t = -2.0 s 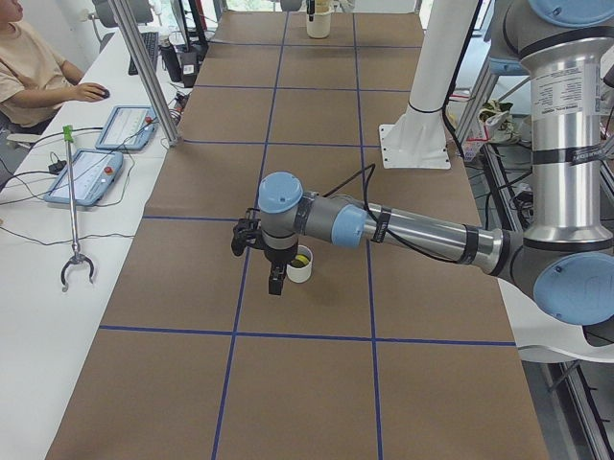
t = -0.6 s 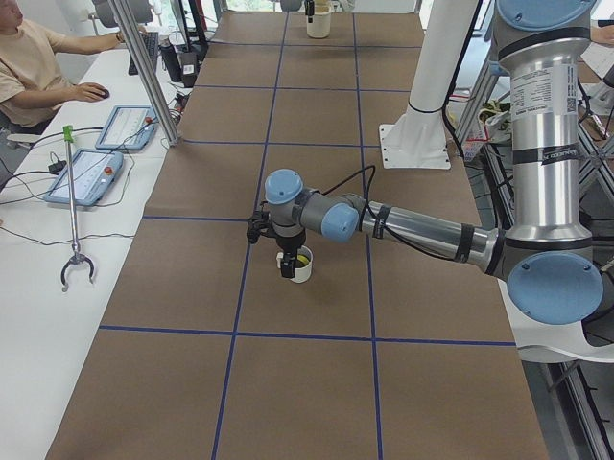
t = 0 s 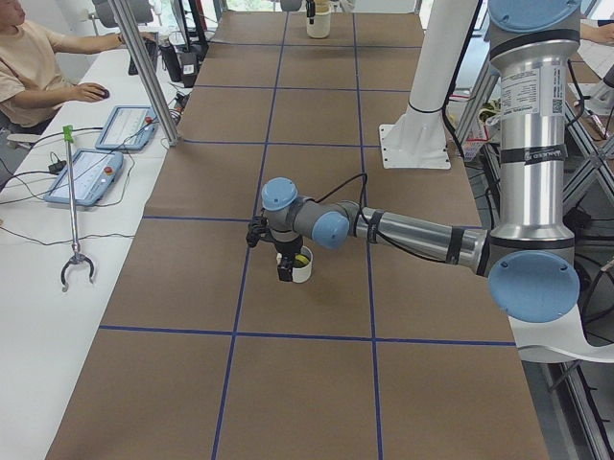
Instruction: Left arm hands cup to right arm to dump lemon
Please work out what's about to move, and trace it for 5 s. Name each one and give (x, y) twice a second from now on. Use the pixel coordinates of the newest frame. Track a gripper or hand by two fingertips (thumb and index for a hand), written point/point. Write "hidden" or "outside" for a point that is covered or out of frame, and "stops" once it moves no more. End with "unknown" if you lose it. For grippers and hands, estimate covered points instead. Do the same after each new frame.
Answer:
white cup with handle: (299, 264) (300, 263) (301, 259) (303, 255) (305, 237) (298, 198) (293, 160) (292, 135) (291, 112) (283, 107) (283, 103)
hand on the left: (97, 86)/(107, 91) (97, 86)/(107, 91) (97, 86)/(107, 91) (97, 86)/(107, 91) (97, 86)/(107, 91) (97, 86)/(107, 91) (97, 86)/(106, 91) (94, 84)/(104, 89) (91, 82)/(100, 87) (77, 82)/(84, 85) (73, 81)/(80, 84)
hand on the right: (145, 38)/(155, 37) (146, 38)/(156, 38) (145, 38)/(155, 38) (144, 38)/(154, 38) (144, 37)/(153, 35) (137, 38)/(146, 35) (131, 38)/(139, 35) outside outside outside outside
robot's left gripper: (289, 279)/(297, 254) (289, 283)/(296, 258) (291, 280)/(298, 258) (298, 269)/(300, 264) (304, 247)/(305, 246) (298, 209)/(298, 208) (298, 164)/(298, 163) (307, 132)/(307, 131) (297, 112)/(296, 112) (288, 105)/(288, 104) (288, 105)/(288, 104)
robot's right gripper: (311, 25)/(308, 19) (312, 25)/(309, 19) (312, 25)/(309, 19) (311, 27)/(308, 21) (310, 27)/(306, 21) (307, 26)/(303, 21) (302, 36)/(296, 32) (294, 60)/(287, 55) (297, 76)/(287, 71) (310, 95)/(300, 88) (316, 104)/(306, 93)

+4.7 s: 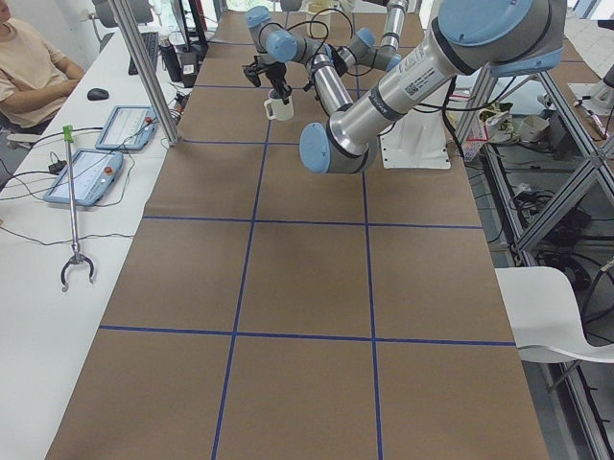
white cup with handle: (280, 105) (284, 102) (288, 99) (290, 97) (293, 95) (296, 93) (296, 92) (296, 92) (296, 91) (291, 80) (286, 69)
hand on the left: (73, 81)/(80, 84) (73, 81)/(80, 84) (73, 81)/(80, 84) (73, 81)/(80, 84) (73, 81)/(80, 84) (73, 81)/(80, 84) (73, 81)/(80, 84) (73, 81)/(80, 84) (73, 81)/(80, 84) (73, 81)/(80, 84) (52, 64)/(57, 64)
robot's left gripper: (287, 104)/(287, 104) (290, 104)/(289, 104) (295, 98)/(294, 97) (297, 95)/(296, 94) (300, 94)/(300, 93) (303, 92)/(303, 91) (304, 92)/(304, 91) (305, 91)/(304, 90) (307, 90)/(303, 86) (310, 81)/(298, 68) (308, 81)/(296, 68)
robot's right gripper: (314, 99)/(303, 90) (316, 104)/(306, 93) (310, 101)/(302, 90) (306, 100)/(299, 89) (302, 100)/(295, 88) (300, 101)/(294, 89) (299, 100)/(293, 89) (298, 100)/(293, 89) (298, 100)/(293, 90) (294, 96)/(290, 85) (285, 64)/(281, 53)

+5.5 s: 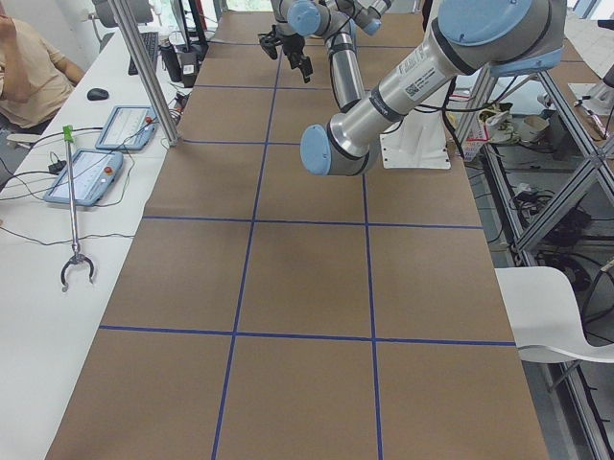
robot's left gripper: (307, 83)/(295, 70) (307, 84)/(295, 71) (308, 84)/(295, 71) (307, 83)/(295, 70) (307, 82)/(295, 69) (307, 82)/(295, 69) (304, 82)/(292, 69) (300, 80)/(287, 67) (298, 76)/(286, 62) stops
robot's right gripper: (292, 34)/(289, 27) (301, 16)/(300, 16) (305, 1)/(307, 7) outside/(311, 6) outside/(316, 8) outside/(318, 8) outside/(319, 6) outside/(319, 5) outside outside outside

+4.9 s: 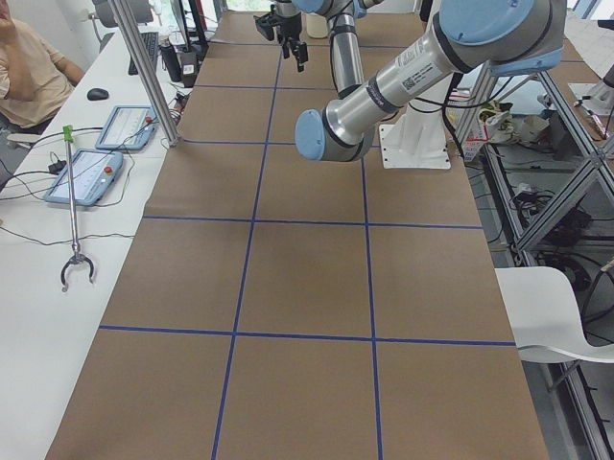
white cup with handle: hidden hidden hidden (255, 46) (264, 55) (277, 69) (291, 83) (298, 90) stops
robot's left gripper: (301, 72)/(288, 60) (302, 74)/(289, 62) (306, 76)/(293, 64) (304, 82)/(292, 69) (295, 81)/(284, 67) (289, 81)/(276, 67) (295, 85)/(283, 74) (306, 86)/(296, 76) (312, 89)/(304, 80) (313, 90)/(306, 83) (313, 90)/(308, 85)
robot's right gripper: outside outside/(297, 3) (268, 3)/(274, 18) (248, 31)/(253, 39) (265, 72)/(268, 71) (288, 95)/(289, 88) (293, 97)/(294, 88) stops

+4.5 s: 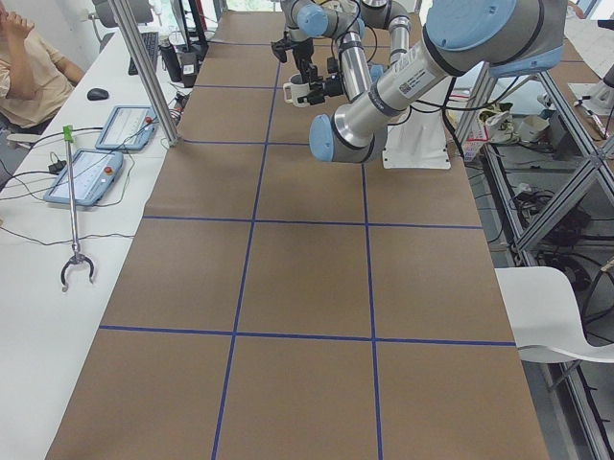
white cup with handle: (298, 91) (300, 91) (301, 90) (303, 89) (304, 86) (305, 95) (305, 111) (302, 169) (296, 217) (294, 243) (296, 250)
hand on the left: (6, 21)/(11, 12) (5, 21)/(11, 12) (5, 21)/(10, 12) (6, 22)/(13, 13) (11, 26)/(24, 18) (12, 26)/(24, 18) (10, 23)/(20, 15) (3, 18)/(13, 8) (2, 17)/(10, 8) (4, 19)/(12, 10) (9, 23)/(18, 14)
robot's left gripper: (313, 90)/(306, 83) (313, 90)/(308, 85) (313, 90)/(309, 86) (312, 88)/(311, 88) (312, 86)/(312, 86) (308, 76)/(308, 75) (313, 114)/(312, 113) (306, 172)/(306, 171) (298, 224)/(299, 223) (289, 259)/(289, 258) (295, 258)/(295, 257)
robot's right gripper: (297, 99)/(297, 88) (298, 99)/(298, 88) (299, 99)/(300, 88) (300, 98)/(300, 87) (306, 105)/(306, 92) (308, 111)/(307, 97) (297, 94)/(295, 81) (288, 60)/(283, 50) (294, 24)/(288, 15) (304, 12)/(298, 5) (305, 12)/(300, 5)

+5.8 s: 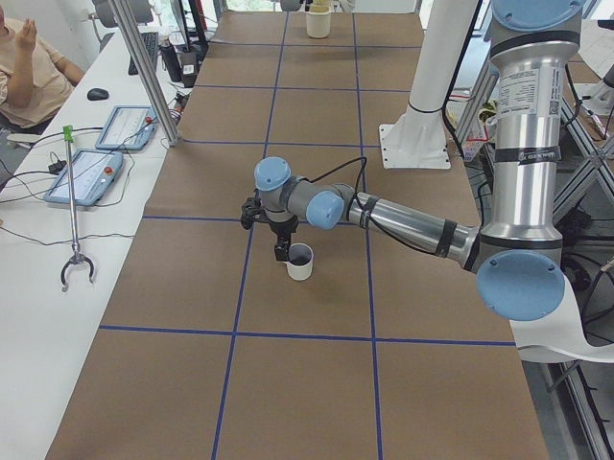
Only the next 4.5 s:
hand on the left: (16, 30)/(27, 19) (13, 29)/(23, 18) (9, 36)/(21, 26) (12, 70)/(24, 64) (31, 140)/(31, 148) (32, 143)/(27, 156) (32, 142)/(29, 155) stops
robot's left gripper: (287, 260)/(293, 234) (278, 279)/(286, 250) (283, 303)/(290, 272) (295, 306)/(300, 275) (297, 307)/(300, 275) (293, 300)/(297, 268) (293, 295)/(297, 264) stops
robot's right gripper: (306, 12)/(301, 5) (308, 5)/outside (313, 6)/outside (318, 7)/(315, 0) (318, 9)/(315, 2) stops

